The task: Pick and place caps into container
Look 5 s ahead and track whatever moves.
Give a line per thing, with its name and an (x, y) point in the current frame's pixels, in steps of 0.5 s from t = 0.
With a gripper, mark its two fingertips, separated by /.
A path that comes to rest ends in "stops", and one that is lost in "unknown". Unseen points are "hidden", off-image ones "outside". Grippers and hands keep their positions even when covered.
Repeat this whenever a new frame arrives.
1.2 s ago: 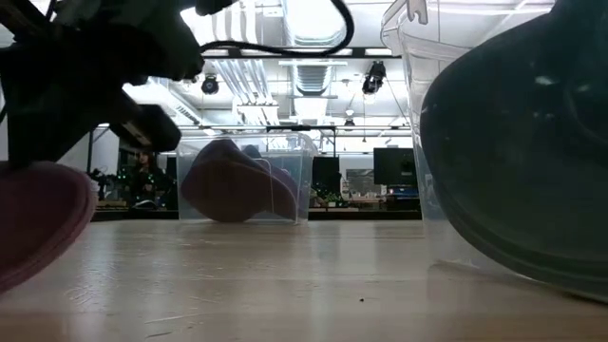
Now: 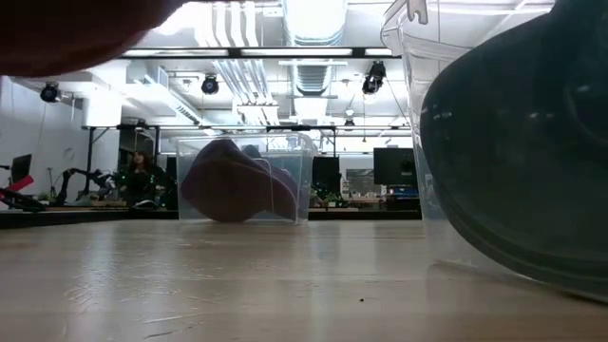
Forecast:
red cap: (67, 19) (157, 6) (179, 5) (184, 7) (196, 29) (218, 83) (234, 131) (237, 143) (238, 146) (240, 149) (241, 151)
robot's right gripper: outside outside outside outside (281, 3)/(282, 4) (286, 69)/(286, 69) (281, 113)/(283, 114) (288, 88)/(301, 103) outside/(322, 1) outside outside

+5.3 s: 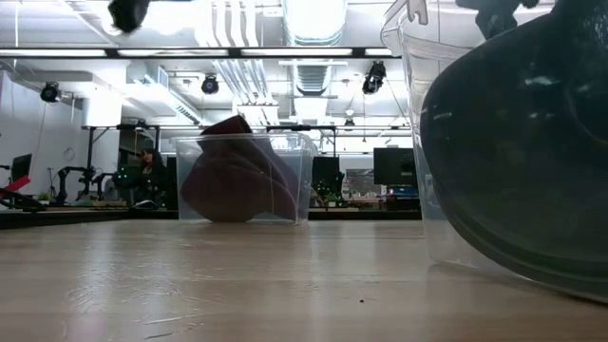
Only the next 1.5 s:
robot's left gripper: outside (189, 36)/(189, 36) (175, 49)/(175, 49) (164, 65)/(164, 65)
robot's right gripper: outside (464, 23)/(464, 23) (483, 33)/(483, 33) (477, 69)/(477, 69)

